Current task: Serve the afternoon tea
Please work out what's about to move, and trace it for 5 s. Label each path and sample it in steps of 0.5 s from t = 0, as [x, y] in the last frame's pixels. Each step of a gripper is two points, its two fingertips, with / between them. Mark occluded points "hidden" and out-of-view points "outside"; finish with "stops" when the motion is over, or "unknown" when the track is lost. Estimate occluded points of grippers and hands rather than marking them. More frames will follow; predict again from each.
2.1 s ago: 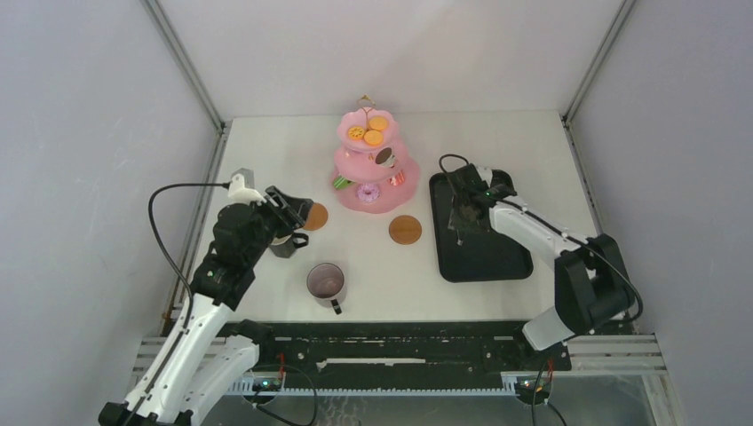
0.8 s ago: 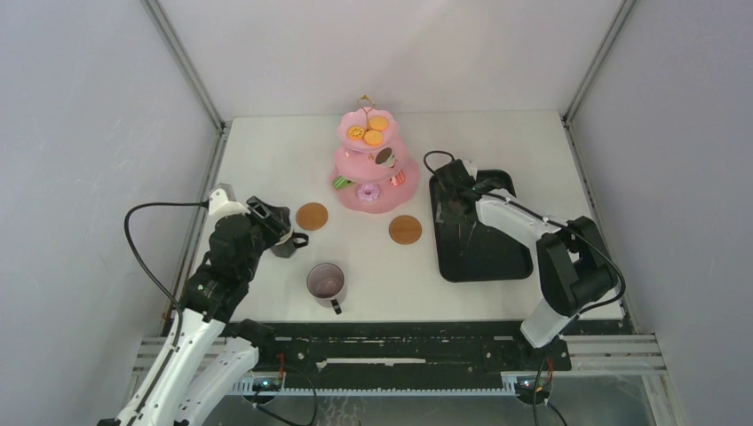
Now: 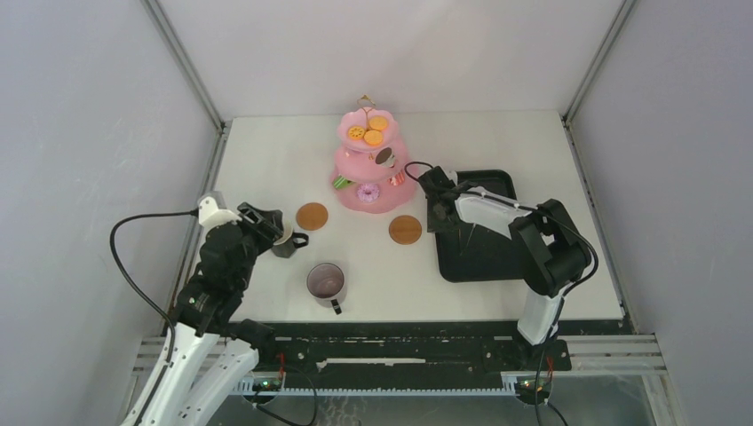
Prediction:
black tray: [481, 226] [485, 222] [491, 195] [489, 168] [489, 153] stops
pink-tipped tongs: [467, 232] [472, 227] [480, 196] [479, 166] [480, 151] stops
robot's left gripper: [264, 222]/[278, 212] [261, 224]/[275, 213] [260, 226]/[274, 215] [263, 226]/[278, 215] [264, 220]/[280, 209] [262, 218]/[277, 206] [261, 222]/[276, 211] [260, 234]/[275, 223] [257, 242]/[271, 231] [253, 251]/[268, 240] [251, 258]/[266, 247]
robot's right gripper: [435, 231]/[444, 231] [442, 224]/[442, 224] [452, 199]/[452, 199] [451, 171]/[451, 171] [451, 154]/[458, 153] [449, 146]/[462, 147] [422, 164]/[433, 162] [370, 219]/[378, 214] [342, 278]/[353, 269] [333, 311]/[346, 301] [330, 311]/[343, 302]

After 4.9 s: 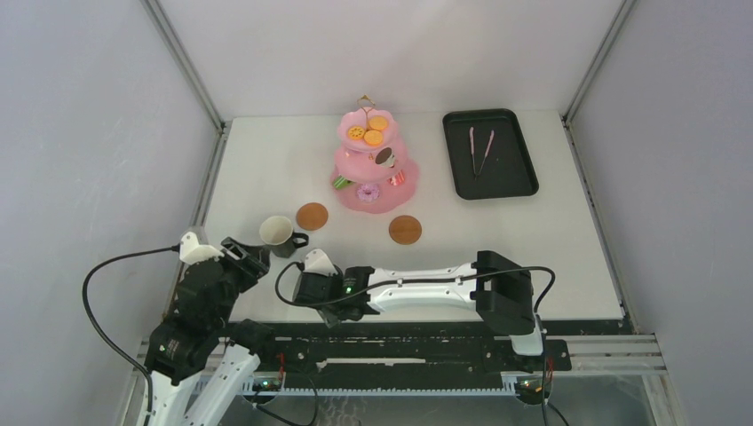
mauve mug: hidden hidden hidden hidden [378, 240] hidden hidden hidden [405, 220] [405, 220] hidden
robot's right gripper: [331, 312]/[343, 302] [329, 307]/[339, 299] [332, 304]/[336, 301] [351, 284]/[355, 281] [387, 249]/[391, 247] [403, 239]/[407, 238] [408, 228]/[412, 227] [407, 222]/[412, 222] [407, 228]/[411, 227] [405, 234]/[409, 234] [406, 240]/[410, 239]

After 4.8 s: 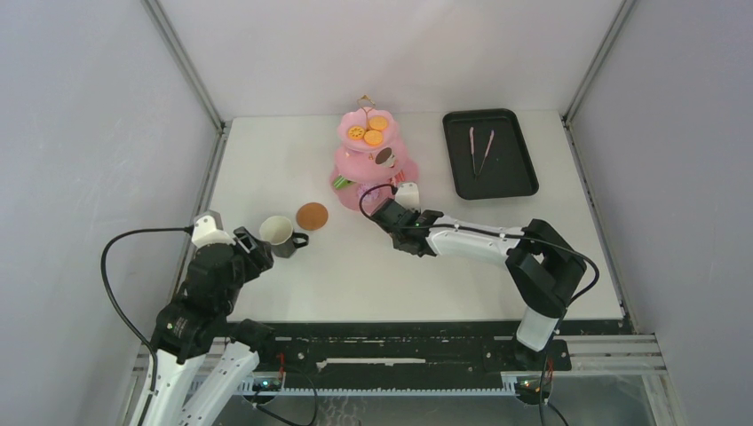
dark mug with cream interior: [281, 237] [281, 237] [281, 237] [281, 237] [281, 237] [281, 237] [281, 237] [281, 237] [283, 236] [292, 233] [302, 230]
robot's left gripper: [248, 253]/[268, 244] [247, 253]/[267, 244] [248, 253]/[268, 243] [251, 251]/[269, 239] [260, 252]/[278, 238] [263, 261]/[277, 245] [261, 258]/[273, 240] [265, 255]/[276, 237] [271, 253]/[279, 241] [274, 250]/[277, 246] [278, 253]/[278, 253]
robot's right gripper: [404, 238]/[409, 237] [406, 240]/[410, 240] [407, 243]/[421, 242] [397, 225]/[413, 222] [353, 209]/[365, 204] [334, 204]/[341, 201] [330, 209]/[336, 206] [332, 211]/[338, 208] [338, 203]/[344, 200] [341, 201]/[347, 198] [352, 196]/[358, 193]

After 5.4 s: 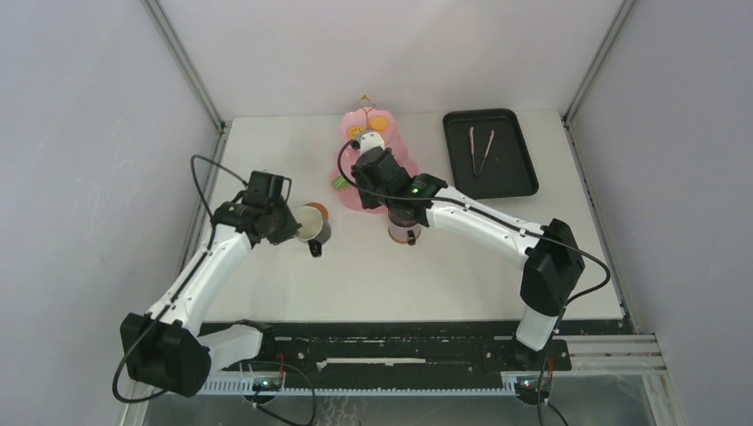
dark mug with cream interior: [311, 227] [340, 239] [361, 246] [371, 245] [377, 250] [378, 259] stops
robot's left gripper: [296, 233]/[296, 233] [328, 240]/[328, 240] [346, 245]/[346, 245] [360, 238]/[360, 238] [362, 256]/[362, 256] [363, 261]/[363, 261] [365, 264]/[373, 258] [356, 241]/[373, 229] [288, 226]/[302, 209] [286, 216]/[298, 202] [290, 197]/[303, 186]
robot's right gripper: [362, 192]/[369, 189] [394, 184]/[401, 183] [416, 176]/[427, 175] [419, 182]/[431, 180] [420, 184]/[432, 183] [420, 191]/[433, 189] [423, 194]/[437, 192] [423, 194]/[437, 192] [418, 185]/[432, 183] [415, 180]/[429, 178] [410, 179]/[423, 177]

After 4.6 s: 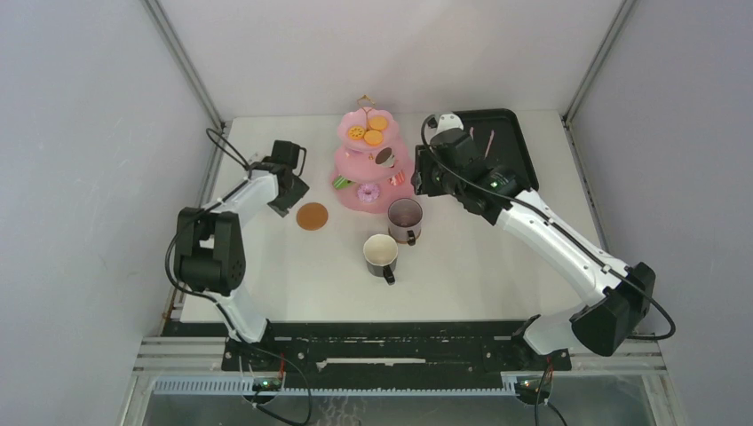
round brown coaster: [312, 215] [312, 215] [313, 216] [320, 219] [330, 228] [335, 230] [341, 232] stops
robot's left gripper: [287, 210]/[299, 197] [292, 200]/[305, 190] [298, 208]/[311, 200] [308, 213]/[320, 205] [317, 221]/[330, 213] [323, 223]/[336, 216] [329, 223]/[342, 216] [330, 222]/[343, 214] [321, 217]/[336, 206] [300, 218]/[315, 204] [277, 231]/[291, 216]
robot's right gripper: [413, 180]/[427, 178] [410, 179]/[423, 177] [409, 180]/[422, 178] [409, 180]/[422, 179] [409, 181]/[422, 179] [403, 197]/[416, 193] [398, 248]/[411, 242] [395, 272]/[409, 264] [384, 278]/[400, 268] [378, 282]/[394, 273] [378, 279]/[382, 277]

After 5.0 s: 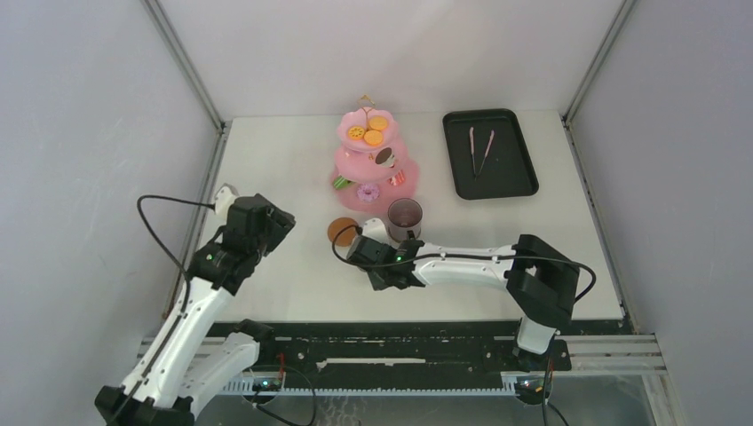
robot's left gripper: [276, 232]/[290, 217] [263, 248]/[278, 235] [238, 263]/[254, 251] [231, 272]/[247, 260] [230, 273]/[246, 261] [230, 273]/[245, 262] [230, 274]/[246, 263] [231, 274]/[246, 263] [233, 274]/[249, 262] [230, 273]/[247, 260] [224, 263]/[242, 248]
robot's right gripper: [377, 279]/[381, 277] [334, 258]/[338, 256] [335, 246]/[340, 246] [342, 245]/[346, 245] [342, 242]/[346, 242] [340, 243]/[345, 242] [343, 243]/[348, 243] [341, 243]/[346, 243] [342, 245]/[346, 245] [340, 248]/[353, 247] [334, 240]/[351, 237]

